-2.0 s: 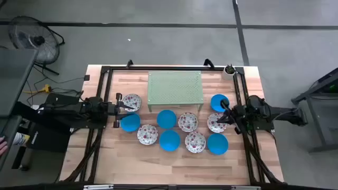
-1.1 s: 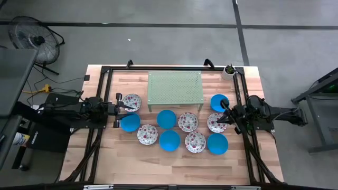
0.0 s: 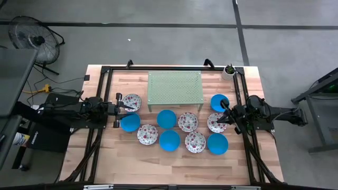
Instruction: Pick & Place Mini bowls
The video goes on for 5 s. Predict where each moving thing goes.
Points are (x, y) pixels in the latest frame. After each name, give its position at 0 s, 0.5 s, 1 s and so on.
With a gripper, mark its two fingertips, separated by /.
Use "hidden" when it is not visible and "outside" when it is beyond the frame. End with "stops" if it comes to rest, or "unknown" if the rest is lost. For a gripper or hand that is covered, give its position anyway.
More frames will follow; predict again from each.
robot's right gripper: (217, 122)/(217, 122) (217, 122)/(217, 122) (217, 122)/(217, 122) (217, 122)/(217, 122) (217, 122)/(217, 122) (217, 120)/(217, 120) (216, 113)/(216, 113) (208, 104)/(208, 104) (213, 97)/(213, 97) (214, 110)/(214, 110) (215, 117)/(215, 116)

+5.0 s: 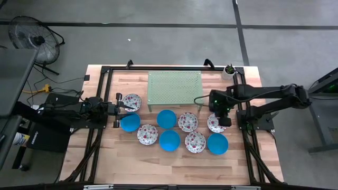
floral white bowl: (217, 122) (217, 123) (217, 124) (218, 124) (217, 125) (215, 127) (215, 124) (205, 116) (192, 101) (179, 92) (167, 87)
robot's right gripper: (215, 117)/(215, 116) (214, 117)/(211, 112) (212, 118)/(210, 113) (211, 121)/(209, 116) (210, 120)/(209, 118) (210, 118)/(210, 117) (214, 114)/(214, 114) (207, 107)/(207, 107) (197, 93)/(197, 93) (185, 86)/(185, 86) (172, 80)/(172, 80)

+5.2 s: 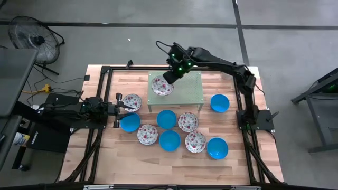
robot's right gripper: (168, 81)/(168, 81) (169, 81)/(169, 81) (170, 80)/(170, 80) (169, 81)/(170, 80) (169, 80)/(171, 78) (183, 80)/(186, 77) (201, 95)/(204, 92) (215, 112)/(217, 109) (217, 115)/(219, 112) (219, 113)/(220, 110) (219, 111)/(220, 107)

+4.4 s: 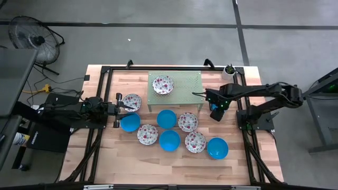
blue bowl: (220, 103) (220, 103) (220, 103) (223, 103) (222, 98) hidden hidden (198, 88) (192, 85) (190, 83) (189, 83)
robot's right gripper: (219, 113)/(221, 109) (219, 111)/(220, 107) (219, 111)/(220, 109) (219, 112)/(219, 112) (219, 106)/(219, 106) (219, 101)/(219, 101) (219, 100)/(219, 100) (207, 96)/(207, 96) (198, 92)/(198, 92) stops

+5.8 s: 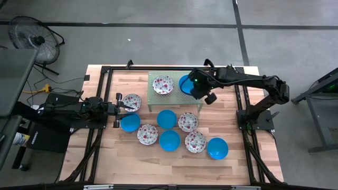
robot's right gripper: (196, 91)/(194, 88) (199, 92)/(199, 86) (205, 106)/(207, 100) (213, 118)/(215, 112) (223, 131)/(227, 126) (228, 140)/(233, 135) (228, 143)/(234, 140) (225, 148)/(231, 146) (224, 149)/(231, 147) (221, 150)/(228, 149) (224, 147)/(229, 145)

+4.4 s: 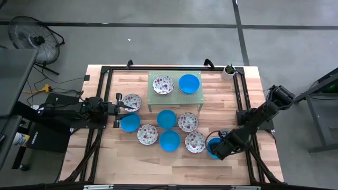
blue bowl: (217, 148) (217, 148) (218, 148) (218, 148) (218, 148) (219, 148) (221, 143) (220, 133) (208, 118) (197, 101) (191, 87)
robot's right gripper: (221, 150)/(228, 149) (223, 147)/(229, 146) (225, 146)/(229, 145) (226, 146)/(228, 146) (227, 146)/(227, 146) (228, 146)/(228, 146) (229, 141)/(229, 141) (230, 129)/(230, 129) (218, 115)/(218, 115) (206, 96)/(206, 96) (200, 83)/(200, 83)

